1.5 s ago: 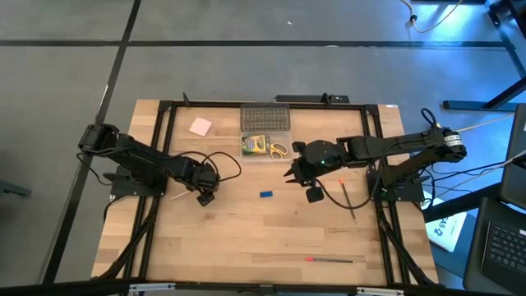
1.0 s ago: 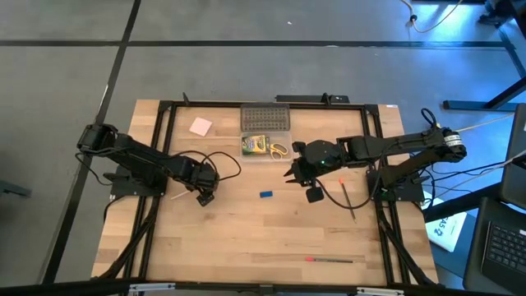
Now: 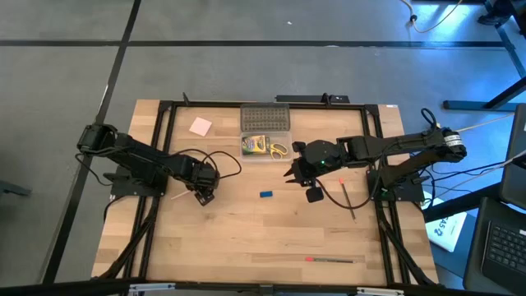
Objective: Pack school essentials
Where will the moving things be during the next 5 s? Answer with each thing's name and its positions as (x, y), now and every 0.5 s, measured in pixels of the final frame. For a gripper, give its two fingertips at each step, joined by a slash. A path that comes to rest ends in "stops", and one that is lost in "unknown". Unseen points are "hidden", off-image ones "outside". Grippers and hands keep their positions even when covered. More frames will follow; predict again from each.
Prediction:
thin white pencil: (188, 192) (190, 193) (191, 194) (196, 193) (214, 184) hidden (255, 155) stops
robot's left gripper: (196, 186)/(202, 194) (197, 187)/(200, 191) (199, 187)/(201, 189) (205, 187)/(206, 188) (223, 182)/(224, 184) (252, 154)/(253, 156) (268, 146)/(268, 148) (267, 151)/(268, 153) stops
robot's right gripper: (286, 182)/(285, 177) (286, 182)/(285, 177) (286, 182)/(285, 177) (289, 182)/(288, 177) (295, 182)/(293, 176) (296, 182)/(294, 176) (296, 182)/(294, 176) (296, 182)/(294, 176) (297, 164)/(297, 158) (297, 164)/(297, 158) (302, 173)/(301, 167)

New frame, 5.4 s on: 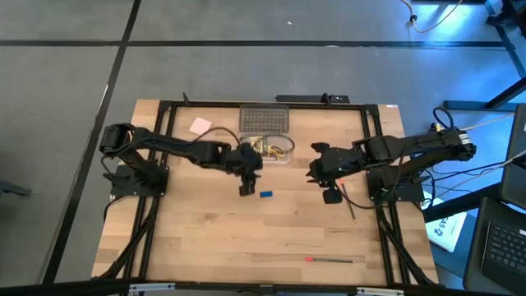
blue eraser: (266, 194) (266, 194) (266, 194) (266, 194) (266, 194) hidden hidden hidden hidden (270, 149) (272, 142)
robot's left gripper: (260, 171)/(260, 177) (264, 189)/(265, 195) (264, 189)/(265, 195) (264, 189)/(265, 196) (265, 190)/(266, 200) (266, 191)/(267, 199) (266, 192)/(267, 197) (265, 192)/(266, 196) (266, 183)/(267, 187) (268, 153)/(268, 157) (273, 139)/(274, 143)
robot's right gripper: (308, 182)/(307, 177) (307, 185)/(307, 179) (307, 185)/(306, 179) (307, 185)/(306, 179) (307, 185)/(306, 179) (307, 185)/(306, 179) (307, 185)/(306, 179) (307, 185)/(306, 179) (306, 185)/(305, 179) (302, 168)/(303, 163) (303, 158)/(304, 152)

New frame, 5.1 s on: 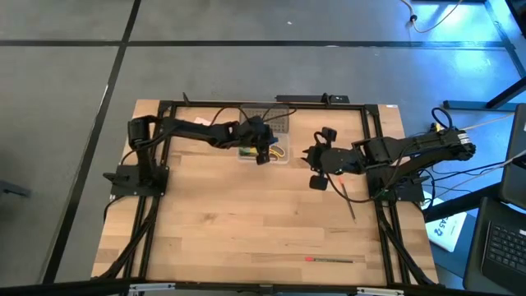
robot's left gripper: (273, 139)/(274, 143) (274, 139)/(274, 143) (274, 138)/(274, 142) (272, 140)/(273, 145) (272, 134)/(275, 142) (258, 147)/(261, 155) (248, 177)/(250, 186) stops
robot's right gripper: (302, 158)/(304, 152) (302, 158)/(303, 153) (302, 158)/(303, 153) (302, 158)/(303, 153) (302, 158)/(303, 153) (302, 158)/(303, 153) (301, 158)/(302, 153) (306, 176)/(307, 171) (335, 174)/(339, 171) (336, 173)/(344, 167) (341, 179)/(349, 175)

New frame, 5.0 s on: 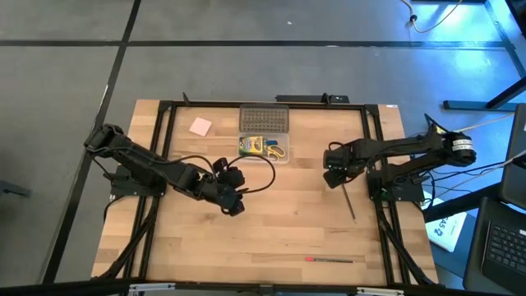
dark pencil with orange cap: (348, 200) (348, 200) (348, 200) (342, 193) (336, 185) (323, 177) (300, 167) (276, 158) (264, 155) stops
robot's left gripper: (244, 179)/(248, 188) (244, 179)/(248, 188) (244, 179)/(248, 188) (244, 179)/(248, 188) (244, 179)/(248, 188) (244, 179)/(248, 188) (243, 175)/(248, 184) (236, 166)/(242, 174) stops
robot's right gripper: (341, 179)/(349, 175) (340, 183)/(348, 179) (340, 184)/(347, 181) (343, 183)/(345, 182) (334, 177)/(336, 176) (309, 158)/(310, 157) (272, 144)/(273, 142) (256, 144)/(256, 142) (257, 145)/(257, 143) stops

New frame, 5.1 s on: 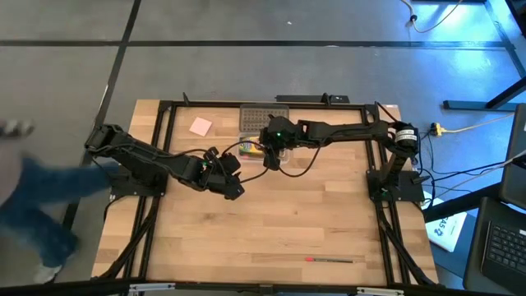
robot's left gripper: (235, 164)/(240, 172) (235, 165)/(240, 172) (234, 178)/(239, 186) (231, 194)/(236, 203) (235, 206)/(238, 216) stops
robot's right gripper: (259, 149)/(260, 143) (265, 154)/(266, 148) (286, 181)/(286, 174) (313, 222)/(312, 214) (314, 252)/(312, 243) (308, 261)/(307, 253) (309, 263)/(308, 255) (310, 263)/(309, 255) (308, 258)/(308, 255) (303, 251)/(303, 248) (283, 234)/(282, 232)

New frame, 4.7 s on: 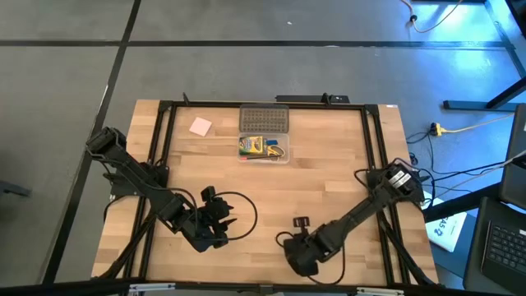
robot's left gripper: (233, 209)/(236, 219) (233, 209)/(236, 218) (231, 198)/(235, 208) (229, 184)/(233, 193) (226, 172)/(231, 180) (223, 164)/(228, 172) (223, 160)/(228, 168) (223, 160)/(228, 168) (215, 148)/(221, 155) (195, 130)/(203, 135) (196, 120)/(203, 124)
robot's right gripper: (295, 246)/(294, 244) (273, 219)/(272, 216) (254, 181)/(253, 179) (245, 157)/(244, 155) (245, 155)/(245, 153) (246, 154)/(246, 152) (246, 154)/(246, 152) (247, 155)/(247, 150) (259, 150)/(259, 146) (261, 142)/(261, 137) (267, 140)/(267, 134)

